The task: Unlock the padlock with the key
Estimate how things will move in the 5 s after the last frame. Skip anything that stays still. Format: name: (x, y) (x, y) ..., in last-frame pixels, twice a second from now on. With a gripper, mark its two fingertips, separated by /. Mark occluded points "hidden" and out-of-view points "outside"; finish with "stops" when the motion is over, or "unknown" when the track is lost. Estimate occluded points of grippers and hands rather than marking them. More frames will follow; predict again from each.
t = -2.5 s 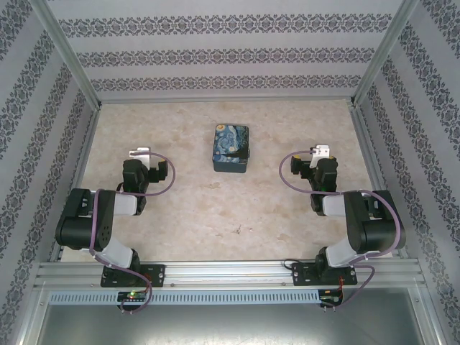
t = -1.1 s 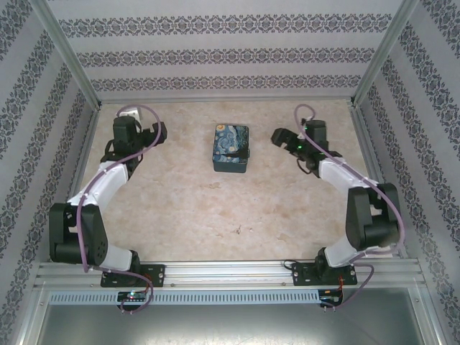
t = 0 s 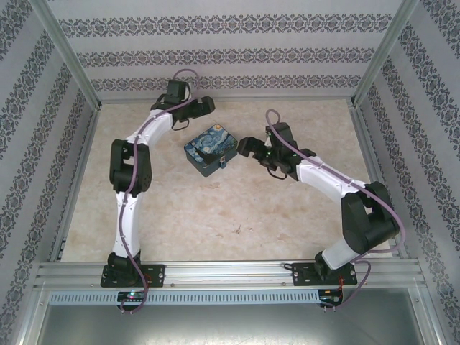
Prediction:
Starry Night tin box: (211, 150) (216, 158) (220, 166) (223, 170) (224, 170) (230, 170) stops
small blue padlock: (223, 164) (225, 174) (227, 183) (228, 189) (228, 189) (229, 190) (228, 190) (228, 190) (228, 190) (228, 190) hidden
robot's left gripper: (192, 113)/(211, 107) (224, 134)/(243, 129) (222, 135)/(242, 129) (185, 161)/(206, 151) (198, 164)/(217, 154) (206, 163)/(225, 153) (202, 168)/(223, 158) (190, 163)/(211, 153) (192, 175)/(212, 164) (196, 177)/(214, 164) (195, 179)/(211, 165)
robot's right gripper: (241, 148)/(259, 158) (258, 152)/(276, 164) (256, 156)/(273, 167) (245, 164)/(263, 173) (241, 159)/(259, 168) (237, 162)/(254, 171) (239, 163)/(256, 173) (247, 180)/(263, 185) (247, 214)/(259, 218) (237, 222)/(247, 228) (235, 226)/(245, 231)

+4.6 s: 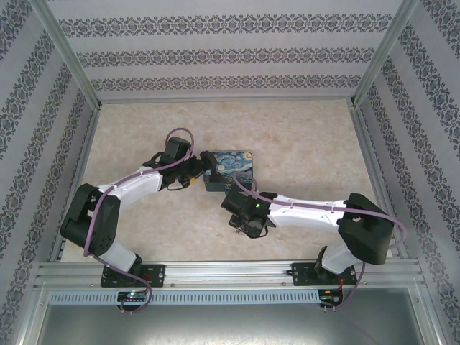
small silver keys on a ring: (237, 230) (237, 230) (237, 230) hidden hidden hidden (213, 212) (212, 213) (211, 213) (224, 215) (240, 218)
robot's left gripper: (197, 177)/(214, 163) (194, 179)/(211, 165) (193, 178)/(209, 164) (193, 177)/(210, 163) (194, 177)/(210, 163) (191, 174)/(208, 161) (183, 187)/(201, 175) (169, 182)/(187, 168) (168, 183)/(186, 168) (172, 182)/(188, 166) (178, 181)/(193, 166)
robot's right gripper: (236, 223)/(246, 229) (235, 227)/(245, 232) (236, 228)/(245, 233) (241, 231)/(243, 232) (233, 224)/(234, 225) (236, 210)/(239, 211) (213, 205)/(230, 207) (208, 209)/(221, 210) (206, 209)/(217, 209) (220, 212)/(221, 212) (242, 215)/(242, 215)

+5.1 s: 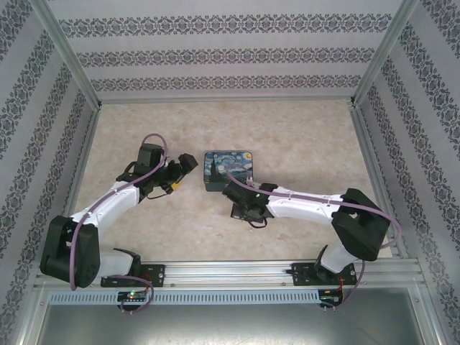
small silver keys on a ring: (243, 218) (241, 206) (239, 188) (232, 175) (229, 172) (229, 173) (229, 174) (229, 174) (230, 175) (232, 175) (235, 175)
robot's left gripper: (182, 181)/(197, 165) (208, 184)/(219, 167) (217, 176)/(221, 161) (227, 176)/(228, 162) (230, 170)/(230, 159) (230, 168)/(230, 160) (231, 166)/(231, 161) (233, 166)/(233, 161) (233, 165)/(233, 161) (233, 166)/(233, 162) (235, 167)/(235, 166)
robot's right gripper: (243, 213)/(243, 213) (242, 204)/(243, 204) (240, 182)/(241, 182) (229, 163)/(230, 163) (226, 162)/(227, 162) (226, 162)/(226, 163) (226, 165)/(227, 165) (228, 168)/(228, 168) (229, 168)/(230, 168) (231, 167)/(231, 168) (234, 168)/(234, 168)

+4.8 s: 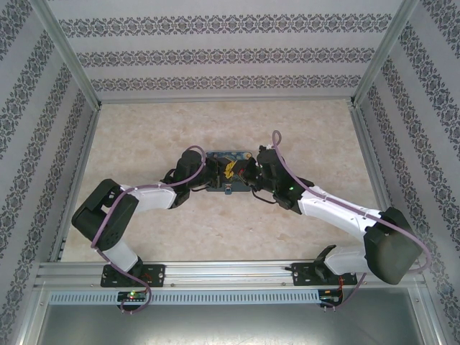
small silver keys on a ring: (233, 175) (239, 175) (245, 154) (241, 152) (237, 152) (235, 148) (235, 149) (236, 155) (238, 160) (238, 164) (238, 167)
robot's left gripper: (235, 167)/(235, 164) (238, 165)/(238, 164) (248, 141)/(248, 141) (241, 147)/(241, 147) (238, 143)/(238, 143) (237, 141)/(237, 141) (232, 145)/(236, 139) (225, 144)/(235, 132) (230, 158)/(238, 149) (236, 163)/(241, 159) (238, 162)/(239, 162)
robot's right gripper: (233, 167)/(233, 167) (237, 169)/(239, 172) (253, 160)/(258, 167) (248, 149)/(252, 153) (239, 151)/(241, 155) (232, 153)/(234, 155) (234, 153)/(234, 153) (242, 160)/(242, 160) (237, 166)/(238, 166) stops

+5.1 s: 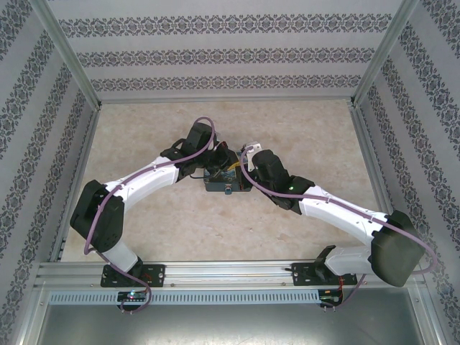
small silver keys on a ring: (238, 168) (235, 164) (231, 152) (229, 145) (228, 141) (227, 141) (227, 141) (230, 142) (233, 148) (233, 154) (231, 154)
robot's left gripper: (239, 162)/(239, 162) (236, 162)/(236, 161) (231, 145)/(231, 145) (226, 134)/(226, 134) (225, 131)/(225, 131) (224, 133)/(224, 133) (224, 132)/(224, 132) (217, 143)/(224, 133) (217, 151)/(221, 145) (224, 154)/(227, 149) (228, 155)/(229, 153)
robot's right gripper: (237, 168)/(238, 168) (250, 157)/(272, 156) (255, 144)/(270, 155) (243, 142)/(244, 156) (231, 140)/(230, 152) (228, 134)/(226, 142) (228, 138)/(227, 138) (229, 141)/(229, 142) (234, 153)/(234, 153) (234, 157)/(234, 157) (234, 157)/(234, 157)

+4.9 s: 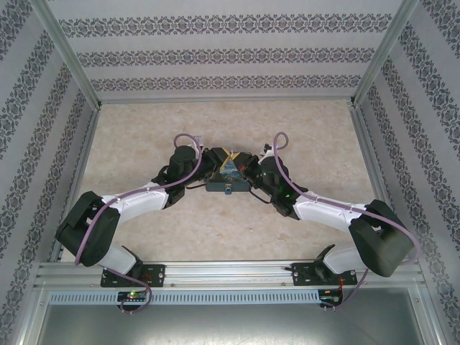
robot's left gripper: (228, 156)/(229, 154) (228, 154)/(228, 153) (229, 153)/(229, 153) (228, 148)/(228, 148) (234, 148)/(234, 147) (235, 144)/(235, 144) (234, 143)/(234, 143) (234, 143)/(234, 143) (234, 143)/(234, 143) (233, 143)/(233, 143) (223, 150)/(229, 141)
robot's right gripper: (234, 157)/(234, 157) (234, 157)/(234, 157) (233, 155)/(235, 159) (264, 150)/(270, 159) (247, 148)/(251, 154) (236, 149)/(239, 153) (237, 150)/(239, 153) (235, 152)/(237, 155) (236, 153)/(237, 154) (237, 153)/(237, 154) (241, 156)/(241, 157)

